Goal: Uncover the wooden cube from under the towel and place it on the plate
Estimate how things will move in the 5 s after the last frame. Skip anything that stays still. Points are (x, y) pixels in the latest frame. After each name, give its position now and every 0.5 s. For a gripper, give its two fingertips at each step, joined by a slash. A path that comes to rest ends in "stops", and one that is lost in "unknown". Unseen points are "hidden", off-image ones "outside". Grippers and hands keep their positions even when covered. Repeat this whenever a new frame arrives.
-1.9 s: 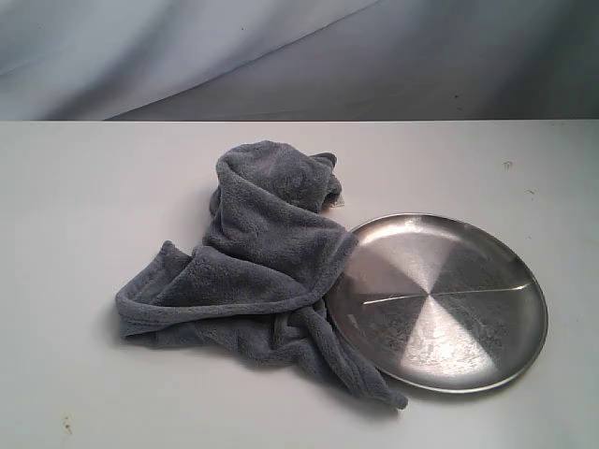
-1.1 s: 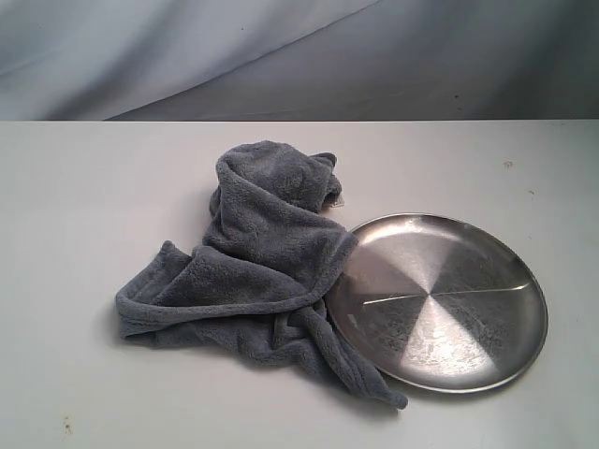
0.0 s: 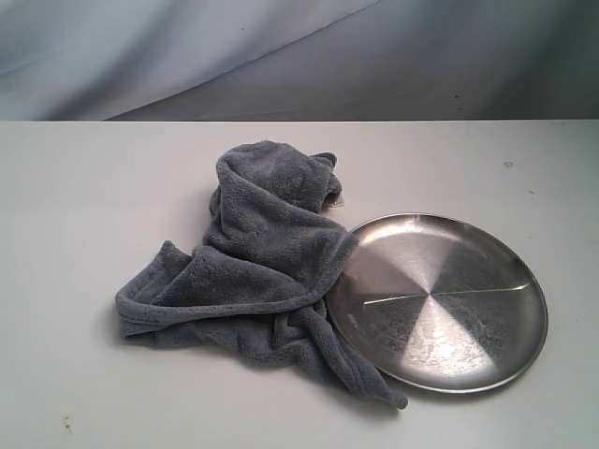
robot's right gripper: outside outside outside outside (533, 126)/(533, 126) (404, 123)/(404, 123) (292, 119)/(292, 119) (245, 237)/(245, 237) (411, 160)/(411, 160) (320, 122)/(320, 122) (218, 169)/(218, 169)

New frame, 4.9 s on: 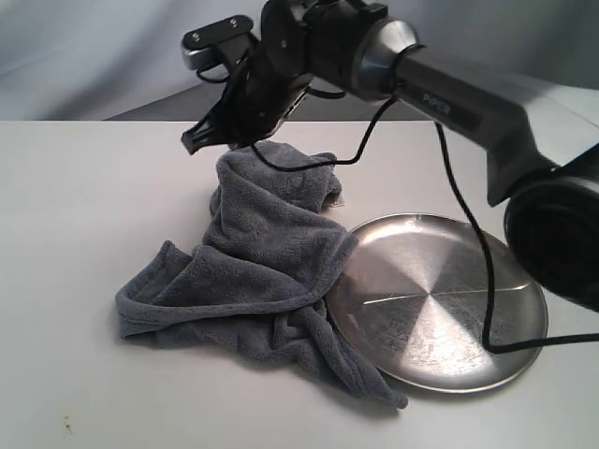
robot's right gripper: (230, 145)/(230, 145) (206, 214)/(206, 214) (312, 229)/(312, 229) (393, 145)/(393, 145) (264, 129)/(264, 129) (263, 149)/(263, 149) (265, 156)/(300, 134) (281, 170)/(315, 152) (287, 168)/(308, 159) (279, 166)/(302, 159) (284, 155)/(285, 155)

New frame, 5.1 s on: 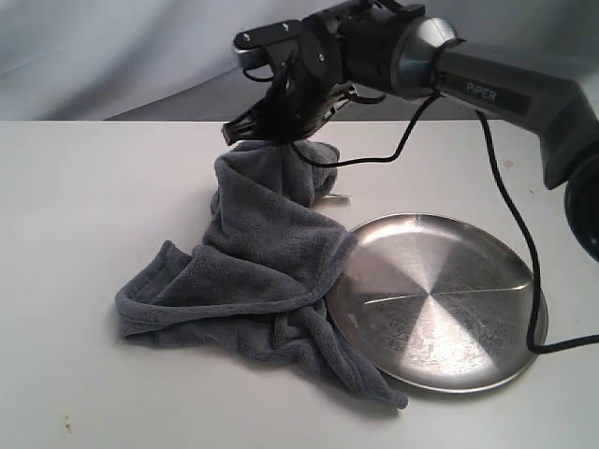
grey towel: (260, 270) (255, 270) (252, 275) (251, 276) (251, 276) (251, 276) (246, 286) (245, 290) stops
robot's right gripper: (271, 142)/(272, 141) (200, 169)/(201, 168) (212, 251)/(213, 250) (193, 269)/(211, 242) (162, 149)/(203, 119) (244, 169)/(286, 148) (214, 202)/(215, 201) (199, 222)/(226, 201) (251, 138)/(295, 120) (259, 148)/(305, 135) (238, 166)/(300, 148)

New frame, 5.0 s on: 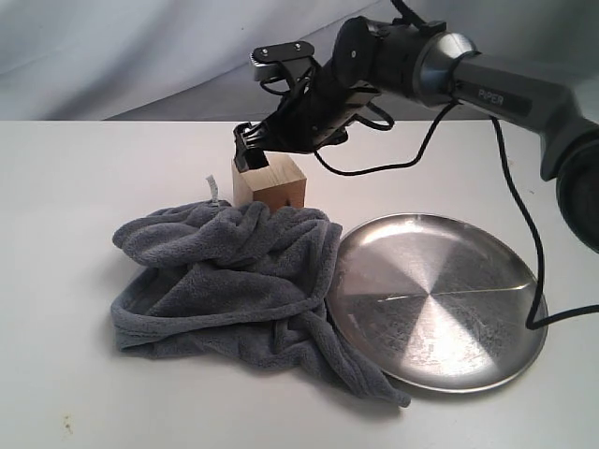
wooden cube: (269, 187) (269, 187) (269, 187) (269, 187) (270, 186) (269, 182) (281, 180) (306, 182) (345, 196) (408, 239) (424, 255)
robot's right gripper: (238, 166)/(300, 148) (233, 175)/(291, 156) (235, 188)/(291, 167) (237, 199)/(292, 178) (240, 194)/(289, 177) (239, 182)/(286, 167) (248, 182)/(294, 163) (265, 165)/(313, 141) (300, 183)/(350, 156) (365, 242)/(417, 204) (384, 251)/(445, 228)

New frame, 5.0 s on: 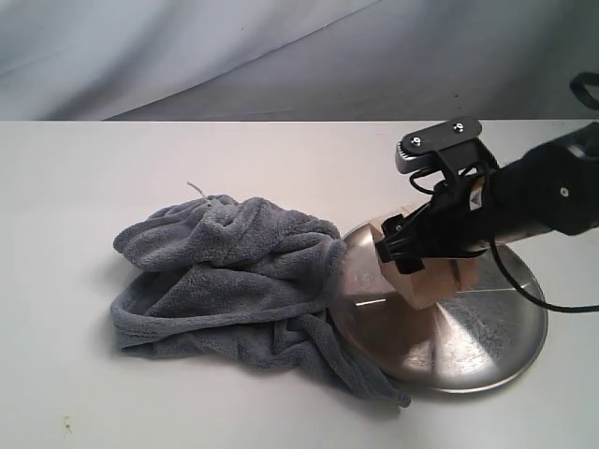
wooden cube: (424, 255) (421, 258) (423, 269) (424, 276) stops
robot's right gripper: (384, 251)/(445, 228) (385, 255)/(446, 235) (387, 262)/(448, 243) (390, 277)/(451, 257) (385, 273)/(452, 253) (384, 178)/(443, 153) (454, 83)/(454, 83) (580, 30)/(580, 30) outside outside outside

